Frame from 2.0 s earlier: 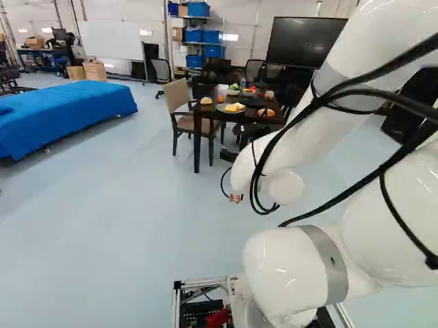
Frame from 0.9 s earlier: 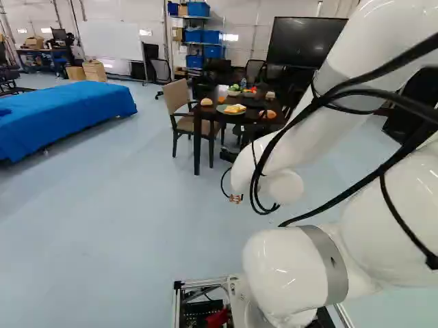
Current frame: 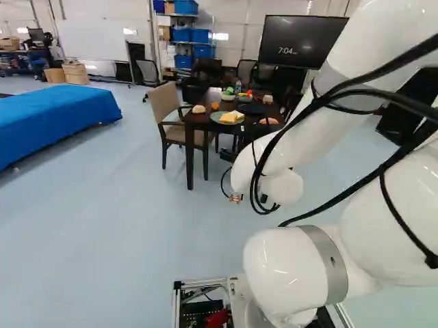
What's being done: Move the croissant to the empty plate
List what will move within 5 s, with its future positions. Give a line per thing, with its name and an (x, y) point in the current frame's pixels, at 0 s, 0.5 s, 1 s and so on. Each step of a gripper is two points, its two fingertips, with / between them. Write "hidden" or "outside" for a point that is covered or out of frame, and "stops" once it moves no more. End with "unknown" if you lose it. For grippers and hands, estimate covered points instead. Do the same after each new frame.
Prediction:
golden-brown croissant: (215, 106) (202, 110) (202, 115) (201, 120) (196, 127) (189, 134) (180, 141) (179, 146) stops
robot's right gripper: (226, 151)/(256, 150) (226, 151)/(256, 150) (226, 151)/(256, 150) (226, 151)/(256, 150) (226, 151)/(256, 150) (226, 151)/(256, 150) (226, 151)/(256, 150) (226, 151)/(256, 150) (226, 150)/(255, 150) (223, 140)/(251, 139) (213, 133)/(241, 132)

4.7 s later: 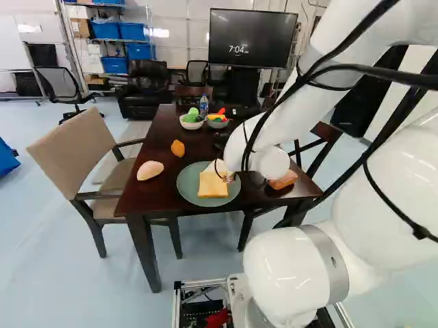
robot's right gripper: (219, 136)/(248, 136) (209, 132)/(237, 131) (199, 129)/(227, 127) (189, 126)/(217, 123) (181, 127)/(207, 123) (173, 133)/(199, 128) (166, 138)/(192, 133) (161, 140)/(186, 135) (164, 147)/(189, 141) (167, 151)/(192, 145) (168, 151)/(190, 146)

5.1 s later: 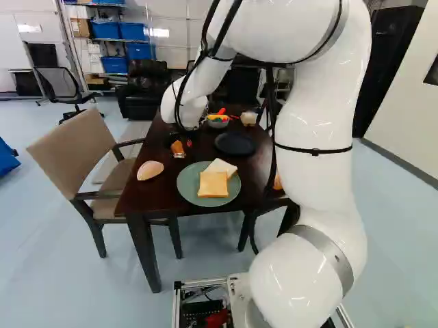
golden-brown croissant: (178, 148) (178, 148) (178, 147) (180, 145) (184, 140) (194, 134) (205, 127) (216, 123) (226, 124) (236, 127) (237, 129)
robot's right gripper: (169, 151)/(190, 146) (171, 151)/(187, 147) (172, 150)/(186, 147) (173, 147)/(186, 144) (177, 143)/(191, 140) (186, 138)/(201, 136) (197, 130)/(211, 129) (208, 125)/(223, 124) (219, 125)/(234, 125) (229, 128)/(244, 129) (232, 131)/(245, 131)

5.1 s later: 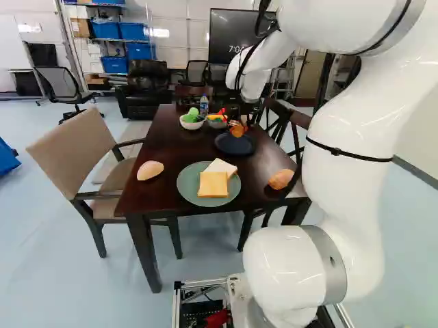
golden-brown croissant: (237, 130) (236, 132) (235, 137) (235, 140) (235, 141) (235, 141) (235, 141) (235, 141) (235, 141) (235, 141) (233, 135)
robot's right gripper: (231, 131)/(245, 131) (231, 133)/(244, 134) (230, 139)/(243, 139) (228, 140)/(245, 140) (225, 138)/(249, 138) (225, 133)/(249, 134) (221, 128)/(245, 129) (217, 127)/(242, 127) stops

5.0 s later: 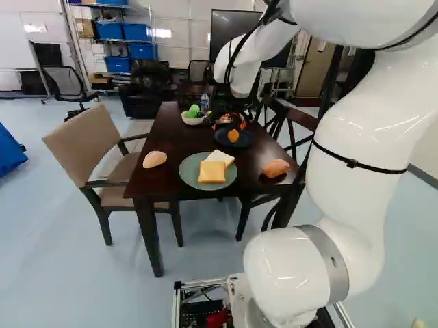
golden-brown croissant: (233, 135) (232, 131) (231, 126) (231, 122) (231, 121) (231, 121) (231, 121) (231, 121) hidden hidden (231, 121)
robot's right gripper: (215, 129)/(242, 129) (215, 129)/(242, 129) (215, 129)/(242, 129) (215, 129)/(242, 129) (215, 129)/(242, 129) (216, 130)/(242, 130) (216, 131)/(242, 131) (217, 134)/(243, 134) (219, 138)/(245, 137) (221, 142)/(248, 141) (223, 146)/(251, 145)

